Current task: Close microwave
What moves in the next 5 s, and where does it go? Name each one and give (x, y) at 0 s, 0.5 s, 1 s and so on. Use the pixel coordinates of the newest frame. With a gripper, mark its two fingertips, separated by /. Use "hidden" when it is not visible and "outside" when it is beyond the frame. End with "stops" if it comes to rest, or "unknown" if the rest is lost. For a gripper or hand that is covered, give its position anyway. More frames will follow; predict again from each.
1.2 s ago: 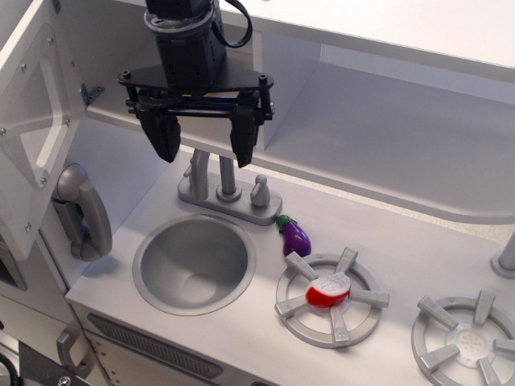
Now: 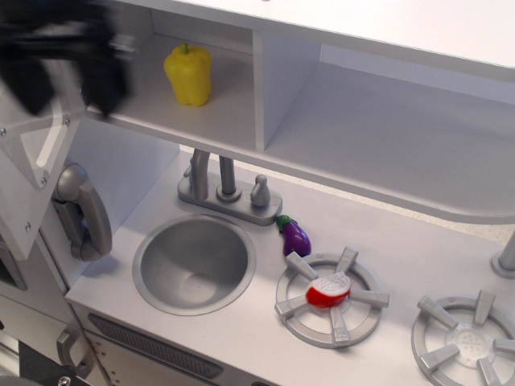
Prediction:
white microwave door: (32, 125) (32, 125) (32, 125) (32, 125) (32, 125) (60, 123) (101, 117) (129, 102) (145, 92) (150, 86) (157, 79)
black robot gripper: (35, 113)/(107, 115) outside outside (0, 76)/(29, 79) (0, 95)/(50, 99) (31, 109)/(97, 113) (85, 115)/(157, 119) (156, 126)/(235, 126) (181, 164)/(265, 168) (159, 158)/(234, 166) (165, 119)/(232, 123)

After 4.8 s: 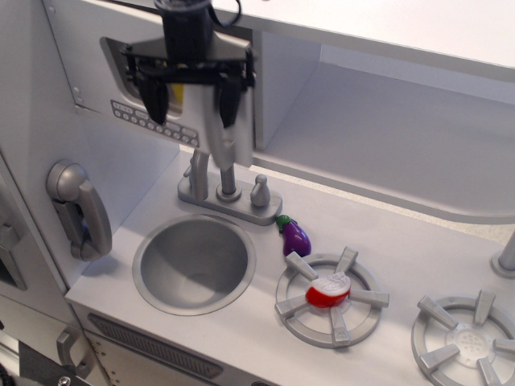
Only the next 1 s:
black robot gripper: (159, 124)/(228, 127) (171, 114)/(237, 117) (175, 109)/(238, 111)

